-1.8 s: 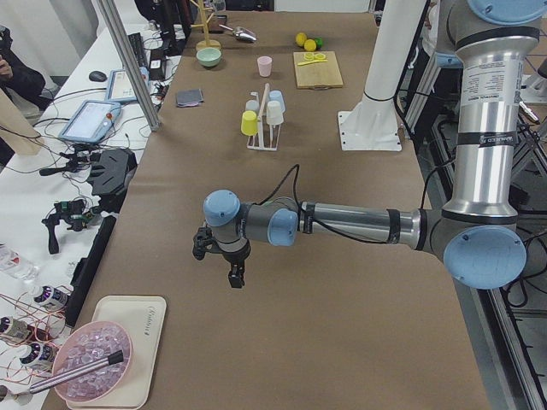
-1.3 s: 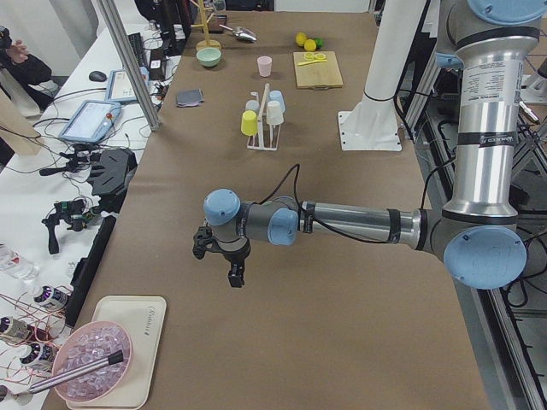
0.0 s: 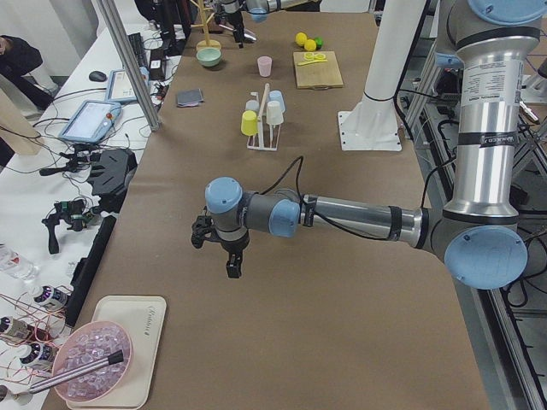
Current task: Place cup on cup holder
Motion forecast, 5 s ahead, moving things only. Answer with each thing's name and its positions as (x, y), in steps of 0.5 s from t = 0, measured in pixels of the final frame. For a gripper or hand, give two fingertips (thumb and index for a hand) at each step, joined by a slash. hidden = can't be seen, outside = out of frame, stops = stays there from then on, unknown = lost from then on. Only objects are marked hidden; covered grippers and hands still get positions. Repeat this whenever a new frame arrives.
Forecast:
pink cup: (265, 66) (265, 66) (265, 66) (265, 66) (265, 66) (265, 66) (265, 66) (265, 66) (261, 65) (256, 63) (248, 62)
green-handled reacher tool: hidden hidden hidden hidden hidden hidden hidden (29, 155) (38, 169) (49, 188) (54, 196)
hand of person in white on the left: outside outside outside outside outside outside outside (66, 102)/(53, 102) (76, 109)/(63, 111) (91, 115)/(78, 120) (114, 60)/(117, 66)
robot's left gripper: (238, 274)/(243, 248) (227, 254)/(234, 228) (179, 231)/(188, 206) (165, 221)/(169, 199) (199, 223)/(201, 204) (220, 217)/(221, 198) (235, 219)/(236, 201) (244, 221)/(246, 202) (252, 222)/(254, 205) (257, 224)/(260, 206) (261, 228)/(264, 210)
robot's right gripper: (241, 47)/(243, 39) (240, 62)/(242, 53) (244, 68)/(246, 59) (254, 67)/(254, 59) (258, 71)/(258, 63) (262, 75)/(262, 66) (264, 75)/(265, 67) (265, 74)/(266, 68) (260, 71)/(260, 66) (255, 71)/(254, 68) (248, 69)/(245, 69)

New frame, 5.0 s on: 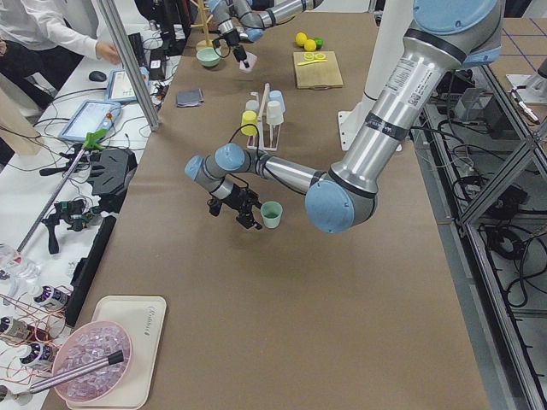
pale green cup: (271, 214) (271, 214) (271, 214) (272, 215) (273, 215) (274, 215) (276, 214) (263, 206) (237, 193) (212, 181) (190, 154)
pink cup: (248, 62) (246, 48) (243, 34) (243, 33) (245, 37) (245, 42) (245, 52) (245, 60) (244, 67) (243, 74) (246, 80)
hand of person in white on the left: (115, 56)/(120, 62) (103, 54)/(106, 60) (90, 53)/(93, 58) (78, 49)/(80, 54) (65, 45)/(66, 51) (55, 42)/(56, 48) (52, 44)/(53, 50) (55, 49)/(56, 56) (63, 56)/(65, 65) (71, 64)/(73, 73) (82, 68)/(86, 76)
robot's left gripper: (261, 228)/(264, 210) (262, 229)/(265, 211) (263, 228)/(266, 210) (262, 224)/(265, 206) (267, 227)/(269, 209) (275, 232)/(277, 214) (279, 230)/(280, 217) (269, 225)/(269, 212) (234, 206)/(234, 191) (203, 196)/(204, 180) (178, 176)/(179, 160)
robot's right gripper: (247, 68)/(245, 69) (248, 59)/(243, 64) (247, 34)/(239, 44) (248, 28)/(238, 36) (249, 29)/(237, 35) (254, 40)/(242, 44) (254, 48)/(242, 51) (254, 55)/(241, 59) (250, 61)/(237, 65) (250, 69)/(237, 73) (254, 75)/(242, 80)

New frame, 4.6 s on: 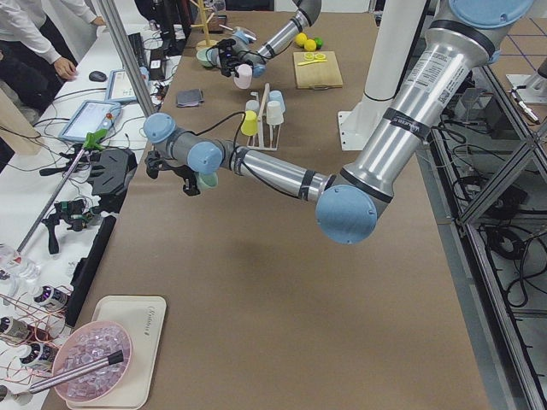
pale green cup: (206, 178) (186, 147) (165, 117) (176, 97) (197, 79) (230, 81) (257, 93) (266, 101) (267, 104) (268, 107) (272, 112)
pink cup: (243, 76) (247, 81) (252, 85) hidden hidden hidden (253, 99) stops
hand of person in white on the left: (73, 66)/(75, 75) (84, 68)/(89, 77) (96, 71)/(103, 78) stops
robot's left gripper: (197, 193)/(198, 177) (174, 170)/(175, 153) (158, 133)/(162, 115) (161, 97)/(168, 80) (186, 85)/(193, 69) (221, 88)/(227, 73) (249, 100)/(255, 86) (260, 110)/(265, 96) (260, 112)/(265, 99) (258, 114)/(263, 100) (258, 118)/(264, 100)
robot's right gripper: (251, 71)/(238, 75) (255, 76)/(242, 81) (260, 80)/(248, 86) (262, 81)/(249, 87) (254, 70)/(236, 76) (255, 43)/(238, 50) (249, 25)/(238, 40) (232, 36)/(236, 53) (239, 55)/(251, 61) (257, 60)/(266, 58) (262, 58)/(266, 53)

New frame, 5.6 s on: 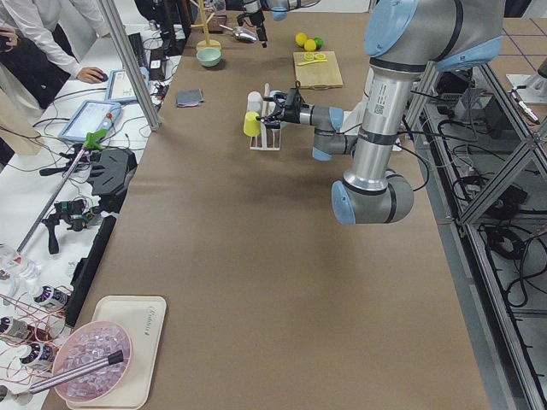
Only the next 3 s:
robot's left gripper: (255, 117)/(262, 99) (229, 105)/(238, 87) (192, 119)/(201, 103) (164, 161)/(173, 144) (167, 198)/(174, 178) (187, 248)/(196, 226) (211, 282)/(221, 258)
robot's right gripper: (264, 47)/(265, 42) (264, 31)/(264, 25) (262, 17)/(264, 11) (262, 10)/(265, 3) stops

